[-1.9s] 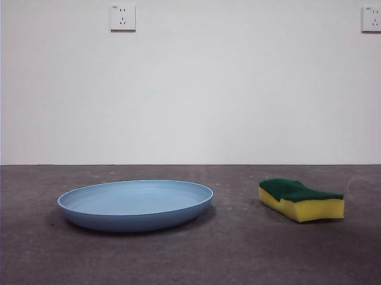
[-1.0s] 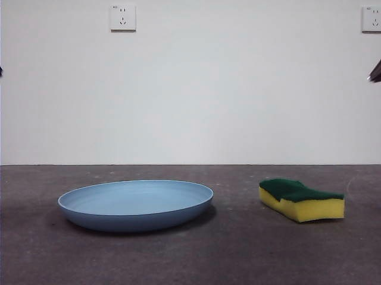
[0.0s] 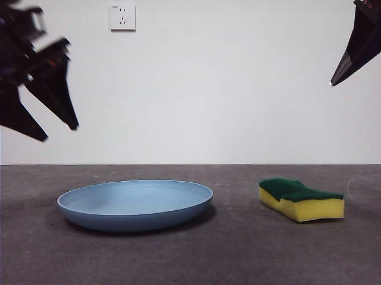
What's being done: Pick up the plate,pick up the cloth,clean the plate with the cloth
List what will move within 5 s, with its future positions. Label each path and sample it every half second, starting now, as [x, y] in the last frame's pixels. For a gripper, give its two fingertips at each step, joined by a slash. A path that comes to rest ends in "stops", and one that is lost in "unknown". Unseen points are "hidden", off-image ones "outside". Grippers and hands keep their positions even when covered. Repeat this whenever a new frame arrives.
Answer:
blue plate: [135, 205] [135, 205] [135, 205] [130, 202] [129, 131] [114, 119] [114, 120] [117, 123] [138, 125] [147, 132] [145, 141]
yellow and green sponge: [301, 200] [301, 200] [301, 200] [301, 200] [301, 200] [301, 200] [299, 197] [252, 128] [181, 114] [124, 136] [200, 154]
left gripper: [76, 128]/[45, 140] [83, 202]/[52, 205] [77, 202]/[64, 202] [77, 187]/[67, 184] [82, 114]/[73, 110] [69, 99]/[62, 95] [69, 99]/[62, 95] [72, 103]/[64, 99] [92, 104]/[83, 100] [103, 102]/[94, 98] [100, 105]/[92, 99]
right gripper: [332, 84]/[380, 113] [332, 85]/[380, 113] [331, 85]/[380, 114] [314, 71]/[366, 103] [280, 105]/[333, 122] [278, 189]/[322, 188] [293, 196]/[306, 191] [253, 119]/[263, 119] [181, 109]/[191, 109] [126, 133]/[137, 133] [197, 155]/[207, 150]

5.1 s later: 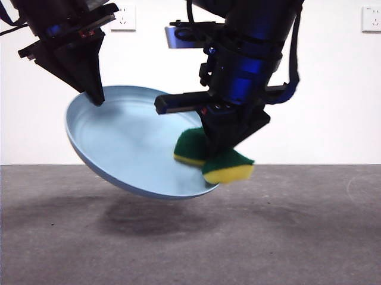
blue plate: [145, 142] [146, 132] [155, 128] [151, 135] [154, 127] [134, 177] [129, 196] [127, 200] stops
yellow and green sponge: [213, 156] [152, 106] [128, 128] [200, 149] [135, 123] [184, 76] [301, 50] [314, 51] [303, 99] [285, 180] [288, 194]
left gripper: [99, 105]/[92, 100] [99, 104]/[90, 100] [108, 99]/[99, 95] [104, 102]/[96, 97] [106, 99]/[97, 95] [92, 147]/[84, 143] [90, 182]/[82, 177] [99, 169]/[68, 168] [90, 89]/[52, 93] [54, 54]/[11, 64] [42, 59]/[1, 68]
right gripper: [209, 157]/[218, 152] [150, 105]/[160, 103] [127, 126]/[138, 126] [197, 151]/[207, 146] [133, 122]/[144, 120] [180, 71]/[190, 70] [293, 49]/[304, 44] [305, 51]/[317, 45] [296, 96]/[307, 92] [282, 178]/[292, 174] [264, 193]/[303, 187]

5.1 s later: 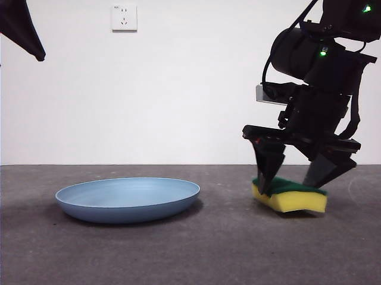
left gripper: [42, 60]/[0, 69] [39, 65]/[0, 73] [28, 63]/[0, 69] [16, 61]/[0, 67] [4, 85]/[0, 92] outside outside outside outside outside outside
right gripper: [262, 194]/[305, 188] [255, 182]/[313, 184] [281, 106]/[311, 111] [301, 43]/[305, 46] [326, 74]/[329, 78] [326, 74]/[329, 78] [326, 74]/[329, 78] [326, 74]/[329, 79] [327, 74]/[330, 79] [327, 74]/[330, 79] outside

